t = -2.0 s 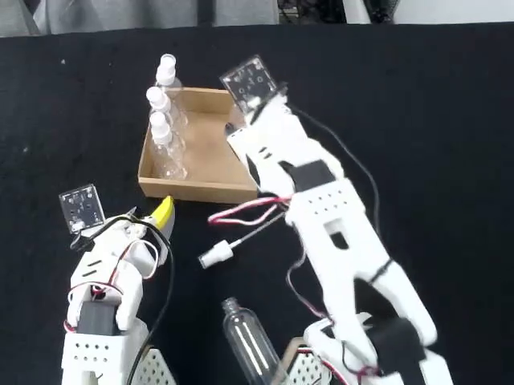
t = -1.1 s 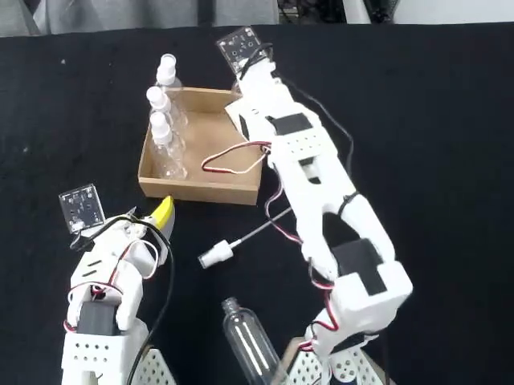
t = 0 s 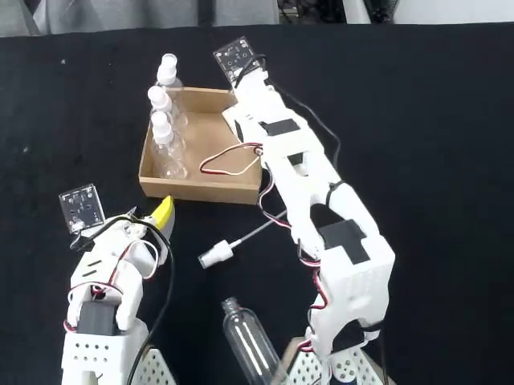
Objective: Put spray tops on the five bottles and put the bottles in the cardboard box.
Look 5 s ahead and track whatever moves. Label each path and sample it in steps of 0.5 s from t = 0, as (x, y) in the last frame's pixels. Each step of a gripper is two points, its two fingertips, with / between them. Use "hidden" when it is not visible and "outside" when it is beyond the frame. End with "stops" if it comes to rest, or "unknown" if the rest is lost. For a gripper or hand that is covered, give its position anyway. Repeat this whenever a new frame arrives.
right gripper: (233, 111)/(262, 105) (233, 111)/(262, 105) (233, 111)/(264, 105) (233, 115)/(270, 108) (235, 121)/(275, 112) (238, 127)/(279, 118) (240, 133)/(283, 123) (256, 166)/(297, 152) (271, 197)/(311, 180) (275, 215)/(315, 196) (251, 258)/(286, 234)

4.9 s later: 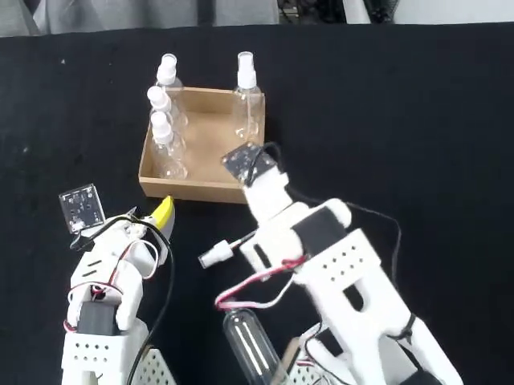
clear plastic bottle: (255, 346) (255, 346) (255, 346) (255, 346) (254, 347) (252, 347) (253, 344) (260, 325) (268, 307) (271, 294) (276, 289)
left gripper: (171, 197)/(135, 209) (171, 197)/(135, 209) (162, 192)/(126, 205) (152, 188)/(118, 203) stops
right gripper: (254, 247)/(290, 224) (238, 303)/(270, 273) (228, 336)/(263, 308) (226, 344)/(262, 319) (228, 345)/(262, 322) (230, 345)/(263, 324) (234, 340)/(265, 322) (241, 322)/(273, 306) (248, 304)/(280, 290) (252, 292)/(282, 277) (256, 290)/(283, 270)

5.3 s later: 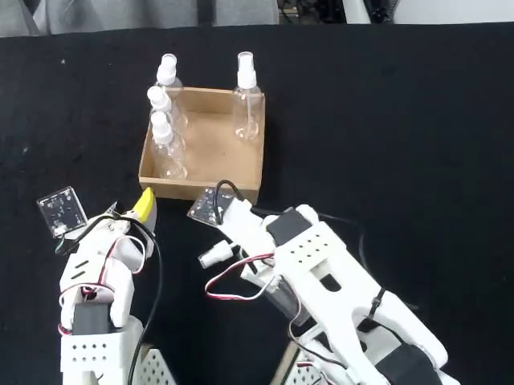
clear plastic bottle: (279, 287) (282, 283) (283, 282) (284, 283) (284, 284) (282, 286) (279, 284) (268, 266) (264, 261) (267, 260) (275, 252)
right gripper: (259, 290)/(284, 267) (262, 288)/(284, 263) (264, 288)/(284, 262) (265, 290)/(286, 263) (265, 292)/(287, 264) (264, 292)/(285, 266) (262, 289)/(282, 264) (249, 269)/(271, 245) (245, 262)/(269, 240) (247, 260)/(272, 239) (255, 250)/(280, 231)

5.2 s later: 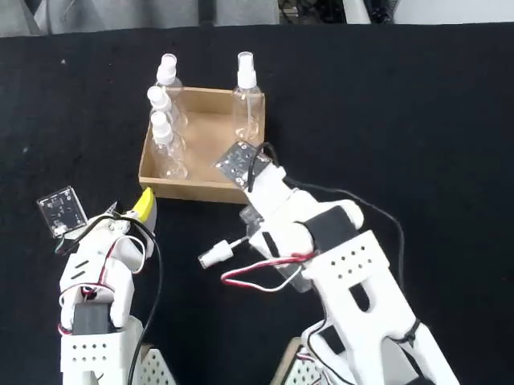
clear plastic bottle: (278, 249) (285, 237) (292, 226) (296, 221) (306, 213) stops
white spray top with tube: (236, 243) (236, 243) (236, 243) (236, 243) (236, 243) (236, 243) (236, 243) (235, 243) (231, 242) (223, 234) (223, 234)
left gripper: (150, 188)/(116, 202) (157, 195)/(122, 209) (165, 202)/(128, 217) (206, 219)/(157, 233) (228, 235)/(169, 253) (232, 243)/(171, 261) (233, 252)/(169, 270) (234, 257)/(168, 274) (223, 249)/(160, 270) (204, 237)/(146, 265) (214, 233)/(156, 263)
right gripper: (258, 246)/(284, 228) (266, 235)/(294, 221) (275, 225)/(305, 213) (279, 220)/(309, 209) (288, 209)/(320, 203) stops

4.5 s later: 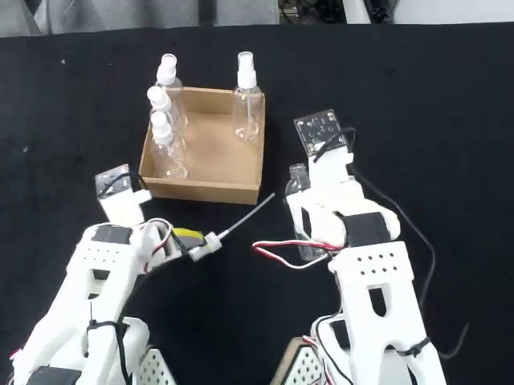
white spray top with tube: (223, 234) (223, 234) (223, 234) (217, 236) (208, 240) (196, 245) (176, 248) (172, 249) (173, 255) stops
left gripper: (204, 237)/(146, 265) (214, 233)/(156, 263) (225, 229)/(166, 261) (222, 234)/(172, 261) (211, 244)/(177, 262) (198, 252)/(178, 262) (180, 252)/(164, 258) (178, 258)/(163, 259) (180, 257)/(166, 257) (183, 244)/(170, 249) (182, 235)/(169, 245)

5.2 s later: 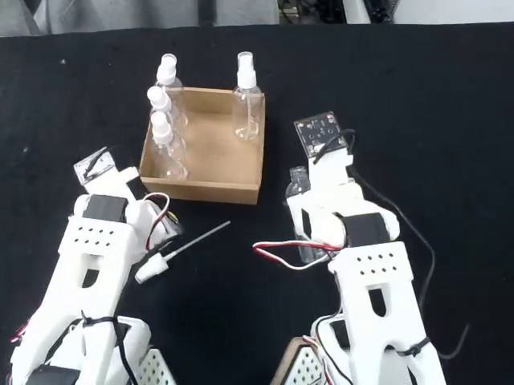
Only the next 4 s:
white spray top with tube: (173, 255) (173, 255) (174, 255) (177, 274) (178, 282) stops
left gripper: (181, 231)/(168, 243) (180, 237)/(157, 261) (214, 215)/(140, 284) (210, 212)/(140, 287) (208, 211)/(141, 288) (201, 221)/(141, 288) (190, 234)/(141, 288) (176, 245)/(141, 287) (165, 251)/(144, 278)

